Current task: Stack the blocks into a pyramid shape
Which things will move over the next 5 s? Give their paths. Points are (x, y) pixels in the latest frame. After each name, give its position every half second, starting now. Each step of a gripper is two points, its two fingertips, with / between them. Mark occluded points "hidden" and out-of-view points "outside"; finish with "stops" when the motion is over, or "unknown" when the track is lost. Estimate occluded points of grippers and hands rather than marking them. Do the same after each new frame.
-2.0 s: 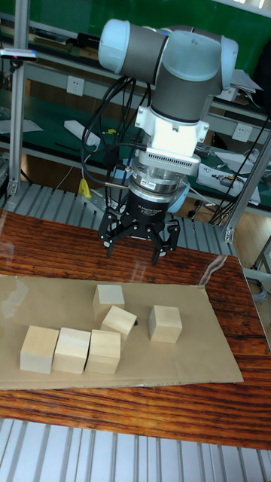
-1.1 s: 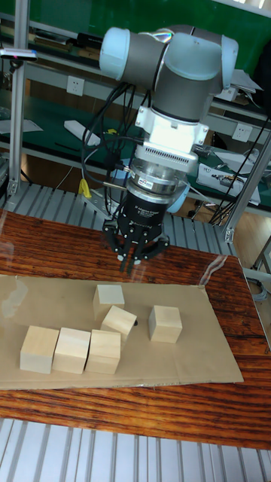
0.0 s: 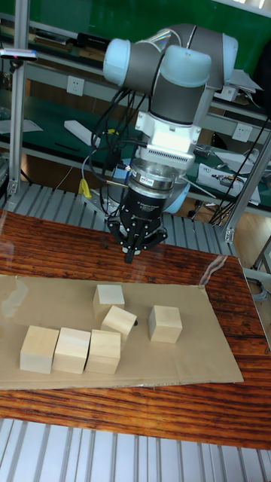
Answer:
black two-finger gripper: (127, 262)/(130, 263) (112, 262)/(131, 264) (99, 254)/(136, 255) (99, 266)/(139, 266) (99, 276)/(139, 278) (98, 281)/(137, 284) (92, 290)/(130, 293) (88, 299)/(126, 298) (90, 295)/(128, 294) (93, 291)/(130, 289) (95, 294)/(130, 291)

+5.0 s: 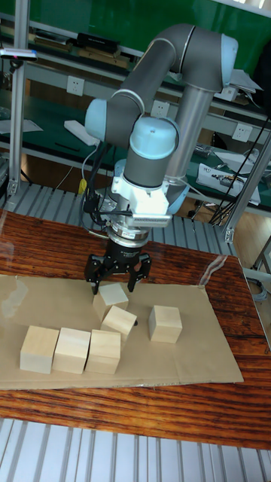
pale-topped wooden block: (111, 302) (108, 298) (106, 293) (98, 292) (98, 299) (96, 303) (80, 309) (68, 313) (64, 318) (71, 323) (75, 328)
black two-finger gripper: (95, 294)/(130, 291) (94, 293)/(126, 290) (93, 292)/(122, 288) (84, 290)/(115, 288) (84, 295)/(116, 298) (80, 298)/(113, 303) (64, 304)/(98, 312) (51, 307)/(86, 318) (48, 311)/(82, 323) (54, 316)/(89, 327) (59, 321)/(95, 332)

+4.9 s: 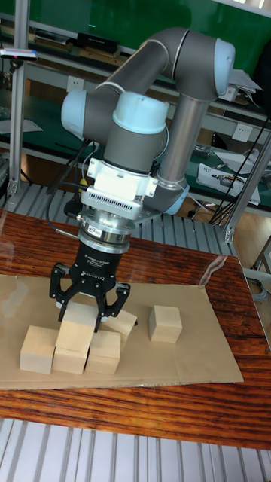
pale-topped wooden block: (76, 327) (71, 327) (65, 325) (59, 323) (57, 327) (59, 329) (61, 331) (62, 333) stops
black two-finger gripper: (60, 321)/(96, 332) (54, 321)/(90, 332) (48, 320)/(84, 329) (42, 319)/(79, 327) (39, 324)/(77, 330) (41, 326)/(78, 332) (42, 329)/(79, 334) (44, 331)/(80, 336) (46, 325)/(87, 330) (48, 318)/(94, 324) (56, 311)/(105, 317)

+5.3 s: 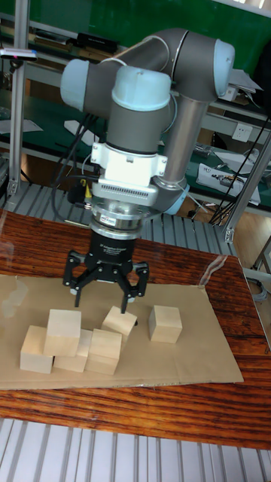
light wooden block: (119, 328) (119, 328) (119, 328) (119, 328) (119, 328) (119, 329) (120, 328) (122, 323) (124, 317) (118, 314) (111, 312)
black two-finger gripper: (77, 307)/(123, 313) (82, 310)/(127, 319) (88, 315)/(132, 325) (94, 320)/(138, 332) (96, 322)/(139, 334) (100, 326)/(136, 337) (103, 328)/(134, 337) (106, 322)/(138, 331) (108, 316)/(141, 325) (102, 314)/(136, 322) (93, 313)/(129, 320)

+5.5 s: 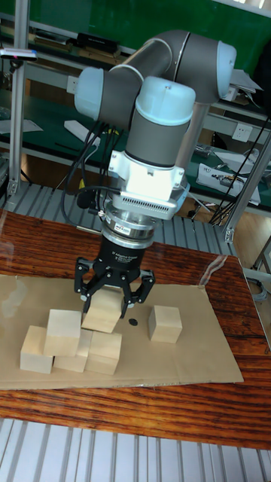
light wooden block: (103, 310) (103, 315) (102, 320) (101, 323) (100, 325) (98, 329) (96, 337) stops
black two-finger gripper: (85, 312)/(122, 318) (85, 317)/(122, 322) (84, 323)/(123, 326) (83, 324)/(122, 327) (82, 325)/(122, 327) (82, 326)/(122, 326) (83, 325)/(125, 326) (100, 325)/(144, 327) (128, 325)/(174, 328) (144, 323)/(191, 328) (146, 320)/(189, 325)

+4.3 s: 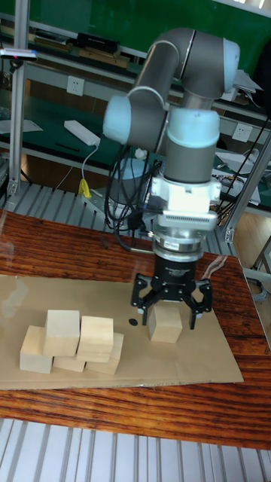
light wooden block: (165, 324) (165, 324) (165, 324) (166, 325) (166, 325) (162, 317) (156, 306) (126, 299) (111, 299) (103, 307) (96, 314)
black two-finger gripper: (144, 325)/(192, 329) (145, 321)/(190, 326) (146, 320)/(188, 325) (148, 323)/(186, 327) (150, 326)/(183, 329) (145, 318)/(179, 321) (138, 307)/(174, 310) (107, 300)/(146, 301) (92, 300)/(131, 301) (84, 308)/(124, 312) (76, 316)/(116, 322)

